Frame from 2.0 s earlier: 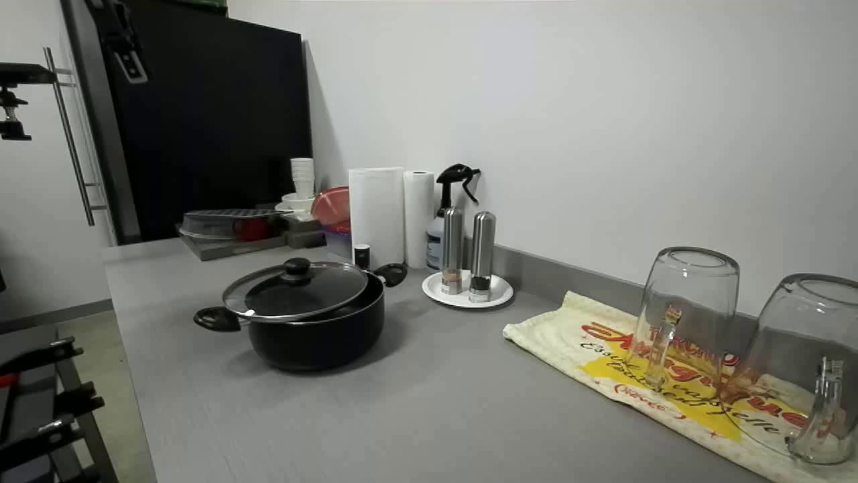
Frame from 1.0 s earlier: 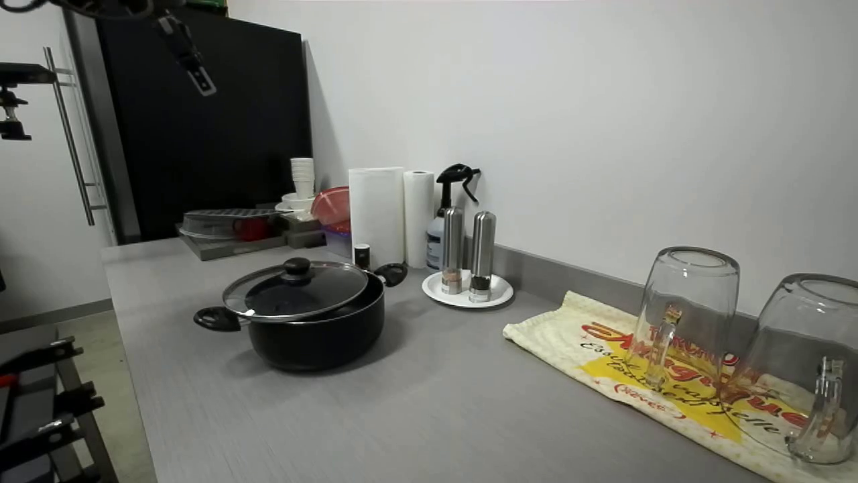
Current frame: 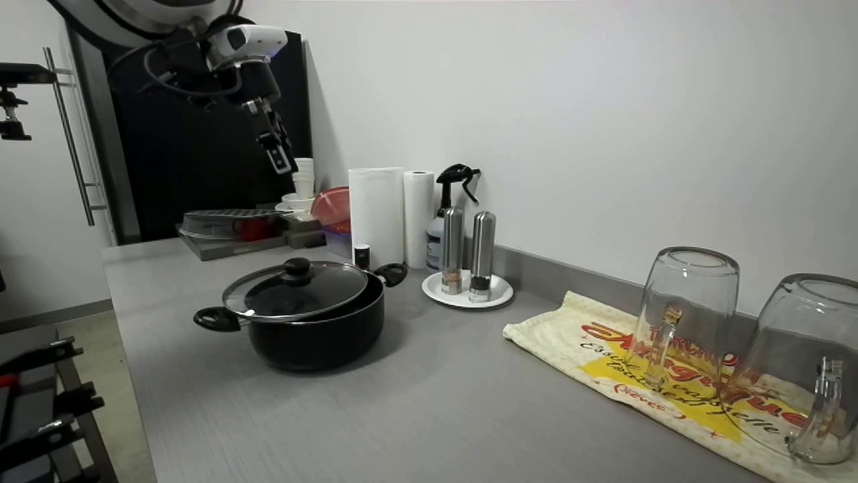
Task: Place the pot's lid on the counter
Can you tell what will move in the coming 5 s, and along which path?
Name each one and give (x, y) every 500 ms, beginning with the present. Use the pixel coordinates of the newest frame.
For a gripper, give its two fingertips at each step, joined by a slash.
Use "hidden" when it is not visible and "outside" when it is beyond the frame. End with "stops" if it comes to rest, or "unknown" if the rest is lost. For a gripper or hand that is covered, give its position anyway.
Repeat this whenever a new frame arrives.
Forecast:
gripper: (288, 172)/(296, 173) (301, 223)/(314, 221) (300, 245)/(315, 241) (290, 257)/(307, 253) (285, 259)/(301, 256) (277, 261)/(293, 257) (286, 257)/(301, 253) (291, 259)/(306, 255) (290, 260)/(305, 256) (290, 266)/(305, 261) (290, 266)/(311, 257)

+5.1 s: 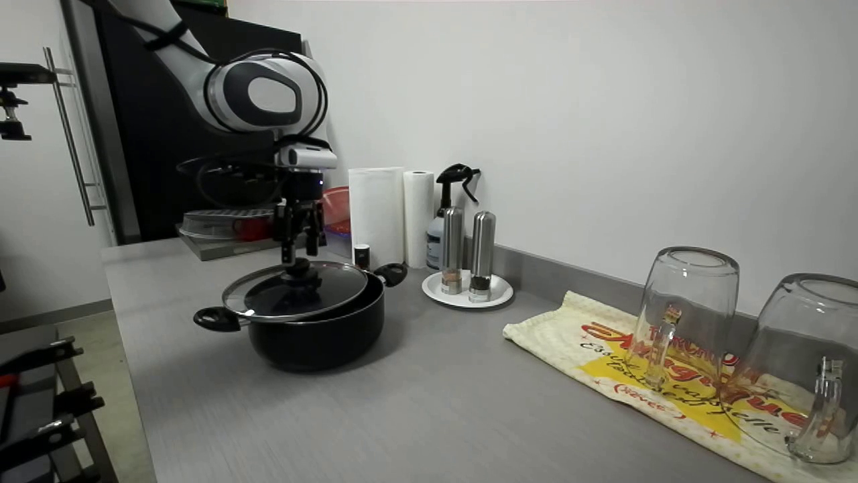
glass pot lid with black knob: (295, 288) (295, 288) (294, 288) (293, 287) (292, 285) (291, 277) (283, 253) (266, 231) (255, 211) (252, 230) (253, 250)
gripper: (290, 266)/(312, 256) (292, 268)/(315, 258) (293, 277)/(313, 268) (300, 275)/(313, 269) (300, 275)/(313, 269) (299, 267)/(311, 261) (292, 242)/(301, 237) (277, 219)/(281, 215) (264, 199)/(263, 194) (254, 217)/(250, 213) (263, 239)/(259, 235)

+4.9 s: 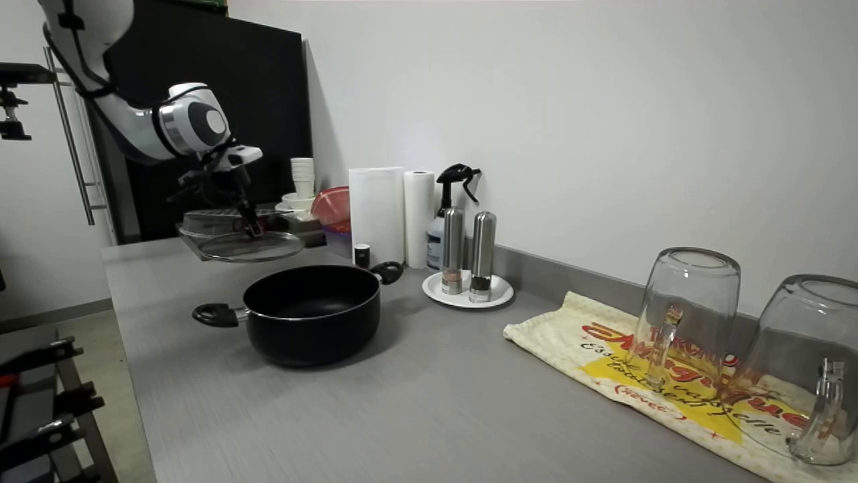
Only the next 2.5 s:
glass pot lid with black knob: (251, 244) (257, 266) (256, 279) (261, 281) stops
gripper: (259, 233)/(255, 229) (265, 257)/(263, 252) (263, 268)/(263, 263) (265, 271)/(269, 265) stops

